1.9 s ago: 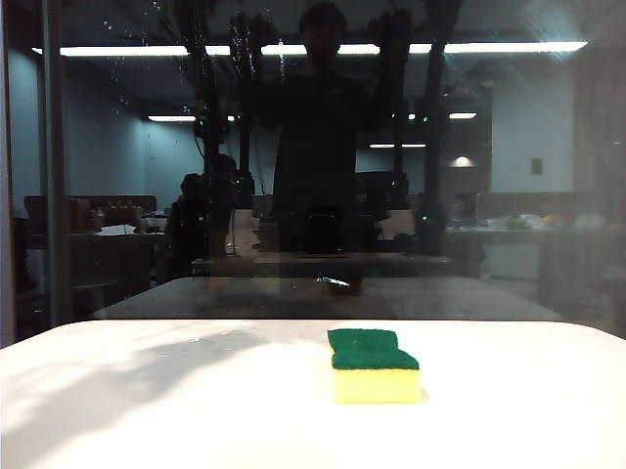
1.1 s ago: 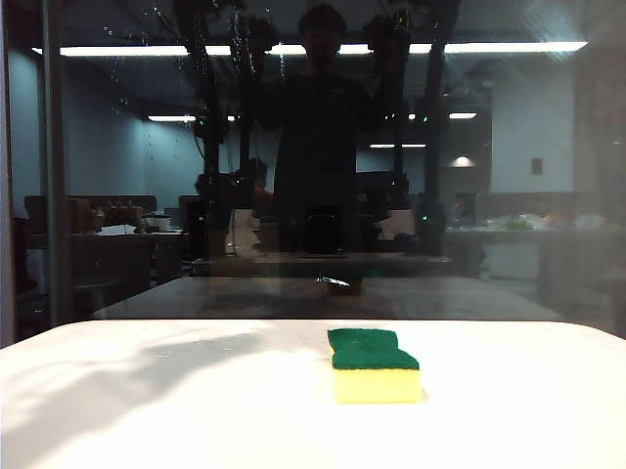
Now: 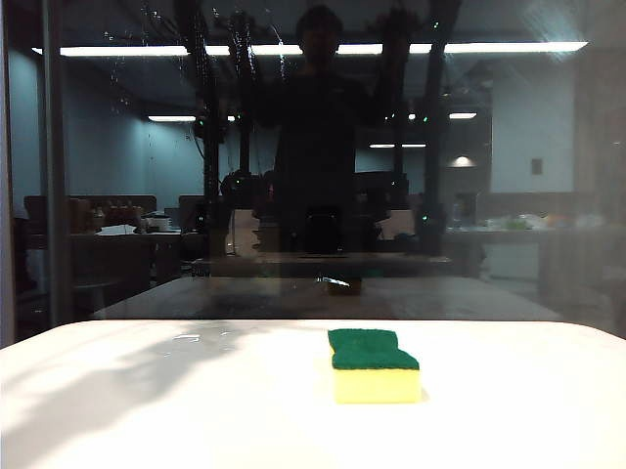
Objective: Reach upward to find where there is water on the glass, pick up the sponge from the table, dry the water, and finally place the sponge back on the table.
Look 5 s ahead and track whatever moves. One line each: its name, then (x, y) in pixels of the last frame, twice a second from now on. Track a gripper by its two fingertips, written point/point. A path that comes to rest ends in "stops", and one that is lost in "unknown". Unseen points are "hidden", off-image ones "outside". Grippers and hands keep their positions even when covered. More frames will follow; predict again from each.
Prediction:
robot's left gripper: outside outside outside outside outside outside (119, 90)/(166, 32) (221, 238)/(265, 181) (265, 305)/(307, 248) (278, 335)/(321, 281) (321, 353)/(364, 303)

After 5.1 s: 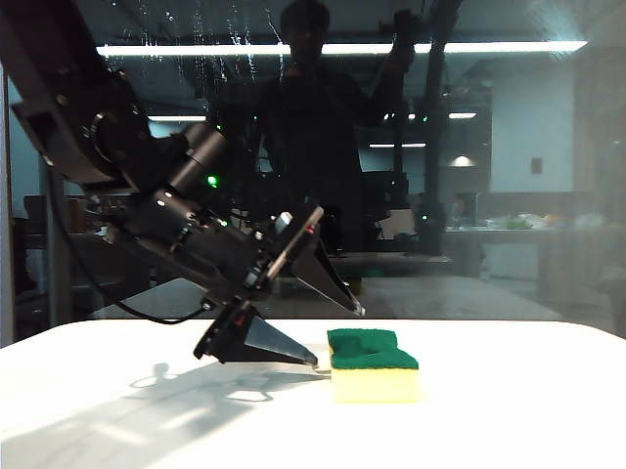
green and yellow sponge: (374, 366) (374, 366) (383, 366) (376, 345) (392, 122) (394, 4) hidden hidden hidden hidden hidden
robot's left gripper: (321, 363)/(365, 314) (336, 378)/(385, 334) (363, 374)/(367, 371) (362, 342)/(366, 340) (374, 107)/(377, 103) outside outside outside outside outside outside

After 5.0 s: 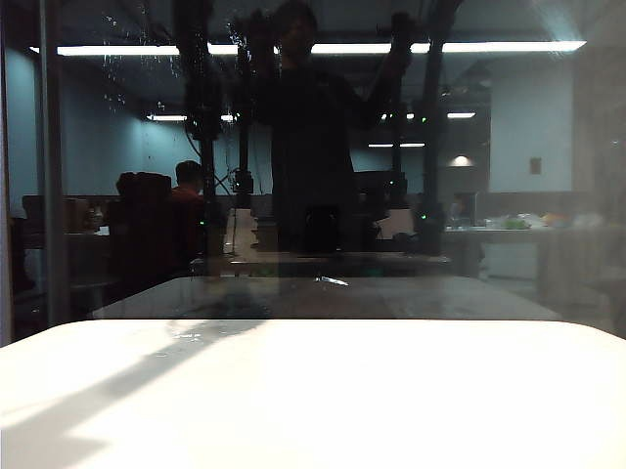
green and yellow sponge: hidden hidden hidden hidden hidden hidden hidden hidden hidden (192, 4) (268, 16)
robot's left gripper: outside outside outside outside outside outside outside outside outside outside (260, 4)/(262, 3)

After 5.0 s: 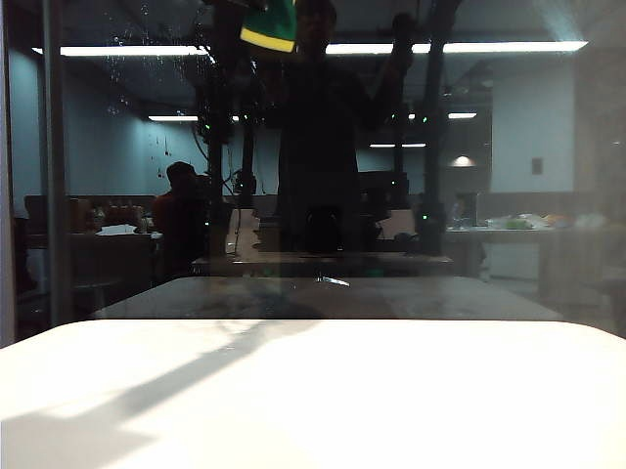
green and yellow sponge: (270, 17) (173, 11) (156, 9) (167, 9) (272, 34) (278, 41) (214, 43) (140, 36) (120, 4) hidden hidden
robot's left gripper: (259, 4)/(261, 3) outside outside outside (277, 28)/(279, 27) (268, 48)/(270, 48) (213, 36)/(216, 36) (106, 18)/(109, 18) outside outside outside

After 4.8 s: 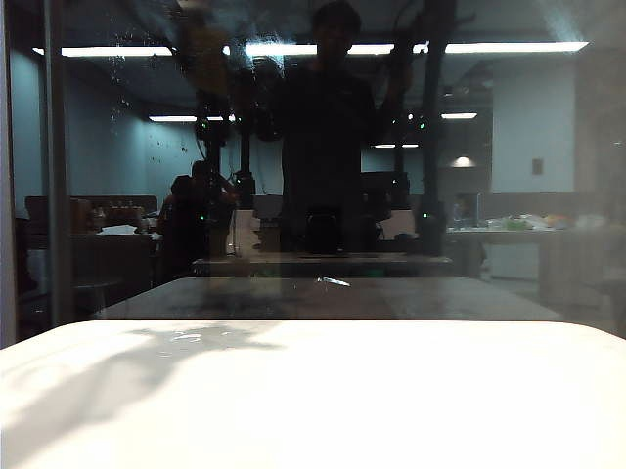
green and yellow sponge: hidden hidden (47, 27) (61, 136) (71, 262) (111, 318) (142, 371) (145, 386) stops
robot's left gripper: outside outside outside (22, 125)/(25, 122) (53, 259)/(57, 255) (101, 323)/(105, 319) (95, 361)/(124, 332) (124, 305)/(133, 297) (148, 202)/(151, 200) (105, 77)/(107, 76) (13, 16)/(16, 15)

